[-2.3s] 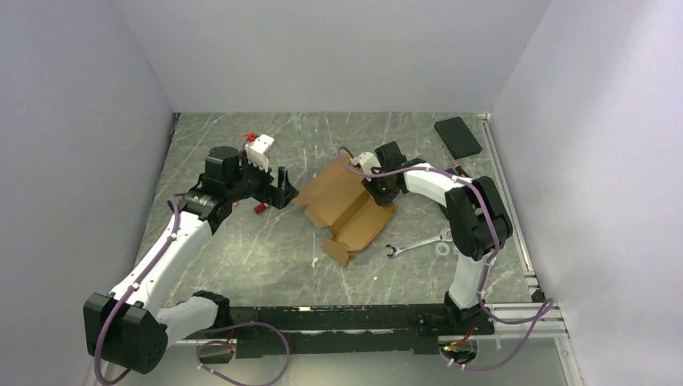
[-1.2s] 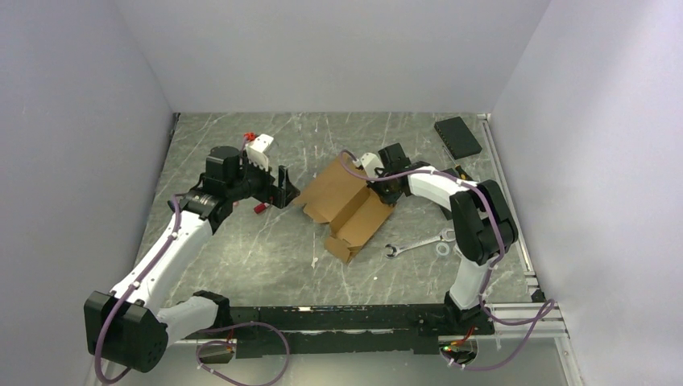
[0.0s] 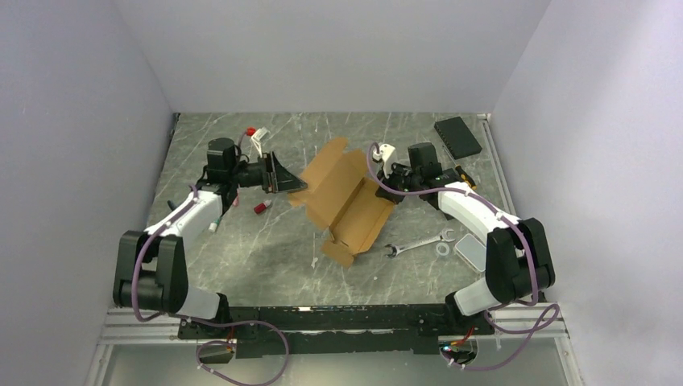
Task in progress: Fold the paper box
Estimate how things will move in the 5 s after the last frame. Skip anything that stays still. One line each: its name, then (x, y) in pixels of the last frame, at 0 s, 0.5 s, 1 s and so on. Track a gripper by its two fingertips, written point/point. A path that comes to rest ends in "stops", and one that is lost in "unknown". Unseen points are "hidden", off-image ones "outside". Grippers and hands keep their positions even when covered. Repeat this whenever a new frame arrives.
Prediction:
brown cardboard box: (345, 200) (345, 207) (344, 212) (343, 214) (342, 215) (339, 215) (336, 215) (339, 213) stops
robot's left gripper: (301, 185)/(307, 185) (315, 185)/(315, 185) (319, 194)/(319, 194) (320, 195)/(320, 195) (321, 195)/(321, 195) (330, 206)/(330, 206) (332, 212)/(332, 212) (323, 194)/(323, 194) (324, 192)/(324, 192) (323, 191)/(323, 191) (321, 197)/(321, 197)
robot's right gripper: (377, 193)/(377, 192) (376, 199)/(376, 199) (374, 209)/(378, 204) (378, 202)/(387, 188) (397, 240)/(397, 238) (382, 226)/(381, 226) (378, 225)/(377, 223) (393, 223)/(394, 206) (372, 204)/(379, 195) (371, 202)/(376, 197) (392, 189)/(406, 164)

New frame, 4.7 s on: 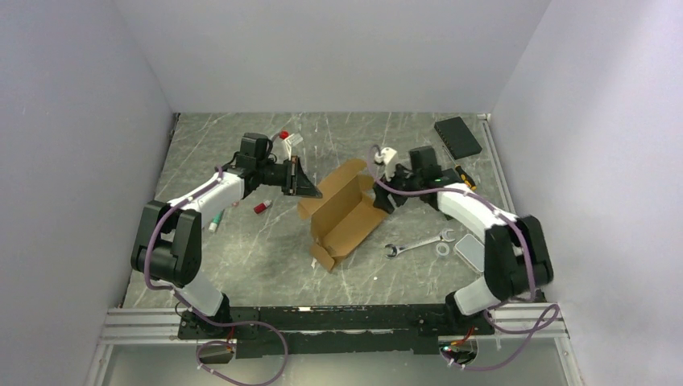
brown cardboard box: (343, 213) (344, 216) (348, 216) (349, 218) (351, 222) (354, 225) (354, 223) (353, 222) (348, 222) stops
robot's left gripper: (322, 195)/(322, 195) (327, 197)/(327, 197) (331, 195)/(331, 195) (331, 199)/(331, 199) (336, 204)/(336, 204) (336, 204)/(336, 204) (328, 192)/(334, 201) (272, 189)/(296, 198) (282, 253)/(298, 243) (299, 258)/(315, 250) (296, 259)/(314, 251)
robot's right gripper: (374, 204)/(385, 189) (384, 199)/(393, 172) (383, 204)/(390, 178) (378, 206)/(382, 186) (378, 201)/(380, 192) (380, 196)/(380, 196) (382, 194)/(382, 194) (383, 194)/(383, 194) (380, 194)/(380, 193) (375, 197)/(375, 197) (374, 198)/(374, 198)

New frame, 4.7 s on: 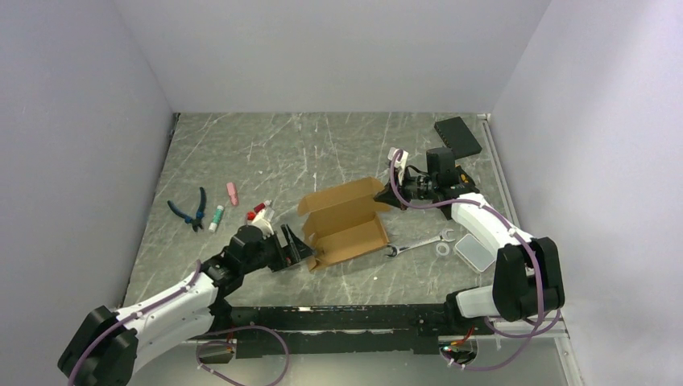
robot's left gripper: (298, 258)/(315, 251) (300, 256)/(320, 248) (302, 258)/(321, 253) (301, 256)/(304, 255) (306, 250)/(306, 250) (309, 249)/(309, 249) (309, 247)/(309, 247) (311, 247)/(311, 247) (313, 247)/(313, 247) (309, 252)/(309, 252) (313, 254)/(313, 254)

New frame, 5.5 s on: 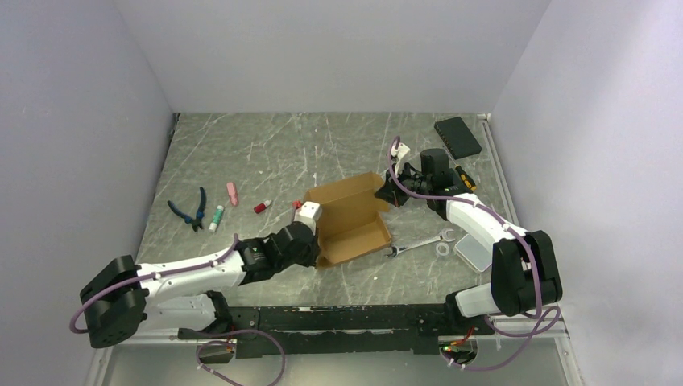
robot's left gripper: (320, 249)/(320, 249) (329, 237)/(329, 237) (328, 234)/(330, 235) (321, 239)/(326, 240) (316, 237)/(327, 239) (293, 244)/(307, 245) (294, 256)/(311, 255) (299, 250)/(311, 247) (306, 246)/(313, 244) (311, 240)/(317, 238) (305, 237)/(315, 234)

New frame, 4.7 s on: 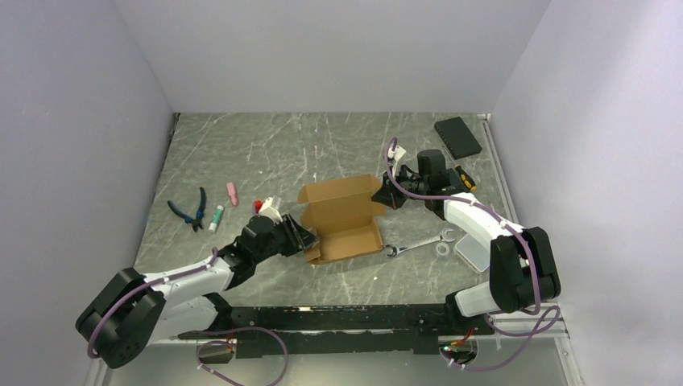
robot's left gripper: (312, 239)/(318, 237) (295, 239)/(307, 237) (294, 253)/(307, 248) (303, 246)/(315, 241) (305, 244)/(316, 241) (311, 248)/(320, 244) (317, 243)/(323, 241) (317, 243)/(324, 240) (317, 245)/(325, 244) (315, 245)/(315, 245) (310, 243)/(321, 243)

